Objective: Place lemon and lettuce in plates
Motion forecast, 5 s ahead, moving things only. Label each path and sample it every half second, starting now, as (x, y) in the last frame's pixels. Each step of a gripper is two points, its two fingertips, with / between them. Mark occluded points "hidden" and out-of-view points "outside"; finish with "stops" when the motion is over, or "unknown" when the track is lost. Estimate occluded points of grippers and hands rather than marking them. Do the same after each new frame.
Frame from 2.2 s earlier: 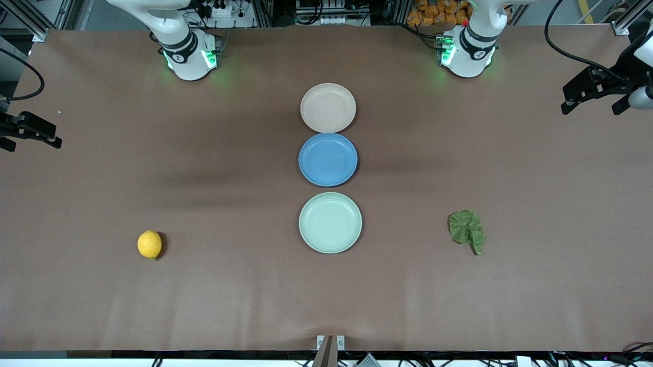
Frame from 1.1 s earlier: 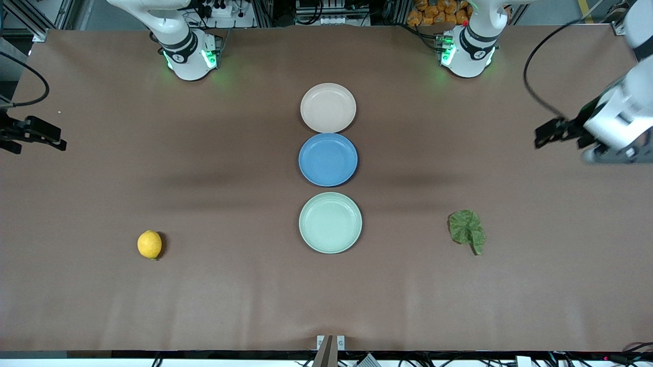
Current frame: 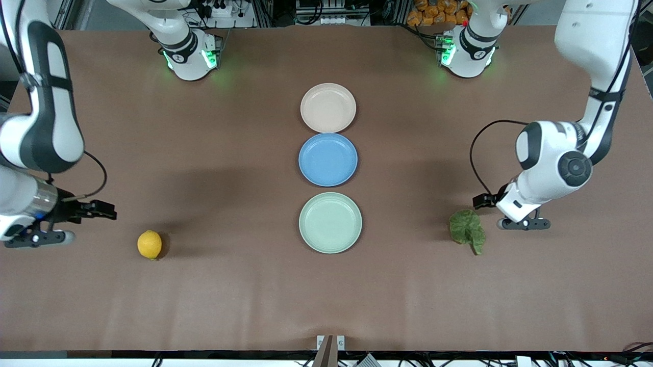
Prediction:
yellow lemon: (150, 245) (150, 245) (150, 245) (149, 245) (147, 246) (149, 247) (156, 238) (164, 222) (183, 195) (204, 166) (226, 146)
green lettuce leaf: (467, 230) (467, 230) (467, 230) (470, 232) (473, 237) (473, 243) (463, 245) (440, 240) (409, 230) (382, 221) (359, 218)
robot's left gripper: (477, 207)/(505, 207) (466, 220)/(492, 221) (460, 227)/(485, 228) (463, 232)/(476, 232) (470, 236)/(471, 236) (472, 243)/(473, 243) (465, 244)/(466, 245) (439, 240)/(440, 240) (407, 229)/(408, 229) (384, 221)/(385, 220) (350, 213)/(351, 212)
robot's right gripper: (82, 221)/(114, 217) (111, 230)/(139, 228) (128, 233)/(154, 232) (133, 241)/(159, 240) (138, 244)/(159, 243) (143, 244)/(160, 243) (151, 239)/(169, 237) (157, 221)/(175, 218) (180, 195)/(198, 194) (195, 158)/(214, 158) (224, 136)/(242, 139)

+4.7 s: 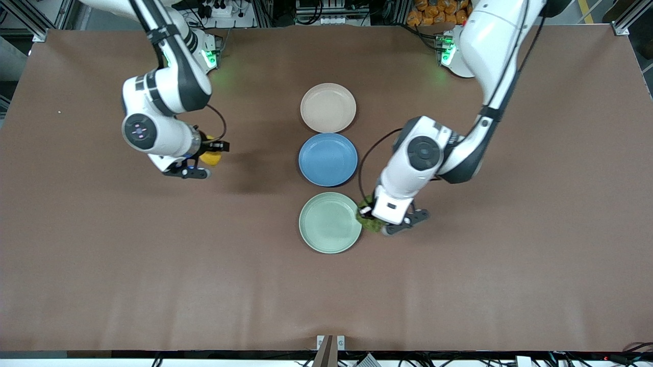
yellow lemon: (210, 154) (238, 139) (269, 126) (302, 114) (318, 111) (323, 114) (321, 118) stops
green lettuce leaf: (372, 217) (348, 219) (333, 222) (329, 225) stops
robot's left gripper: (371, 217)/(373, 217) (341, 215)/(342, 215) (326, 224)/(334, 220) (328, 236)/(349, 222) (373, 237)/(400, 223) (432, 231)/(465, 223) (485, 218)/(521, 214) (519, 194)/(558, 190) (534, 170)/(574, 165) (542, 153)/(584, 149) (554, 143)/(597, 137)
robot's right gripper: (204, 147)/(223, 148) (241, 128)/(259, 132) (269, 121)/(286, 126) (302, 106)/(318, 112) (316, 103)/(331, 109) (315, 100)/(335, 112) (308, 114)/(328, 126) (285, 139)/(306, 151) (265, 155)/(286, 166) (230, 178)/(253, 186) (202, 190)/(226, 195)

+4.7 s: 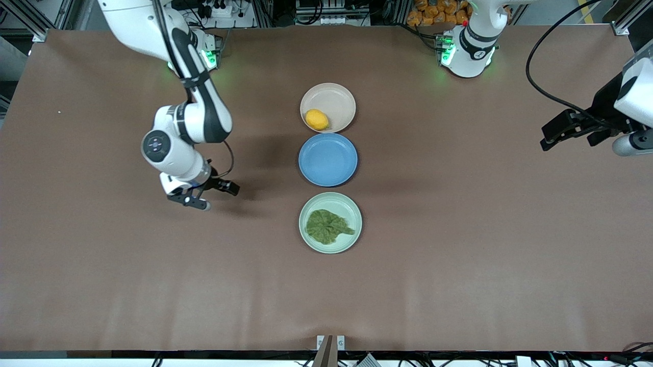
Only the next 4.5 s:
robot's left gripper: (545, 147)/(588, 143) (557, 138)/(599, 133) (561, 128)/(608, 126) (567, 126)/(615, 126) (568, 126)/(617, 126) (568, 125)/(617, 126) (569, 126)/(618, 126) (565, 134)/(611, 134) (561, 140)/(606, 140) (567, 139)/(613, 138)
robot's right gripper: (211, 186)/(235, 193) (187, 195)/(212, 198) (153, 205)/(178, 206) (128, 192)/(156, 191) (101, 171)/(134, 167) (84, 165)/(120, 160) (54, 151)/(95, 146) (54, 147)/(94, 143) (56, 142)/(96, 138) (55, 142)/(95, 137)

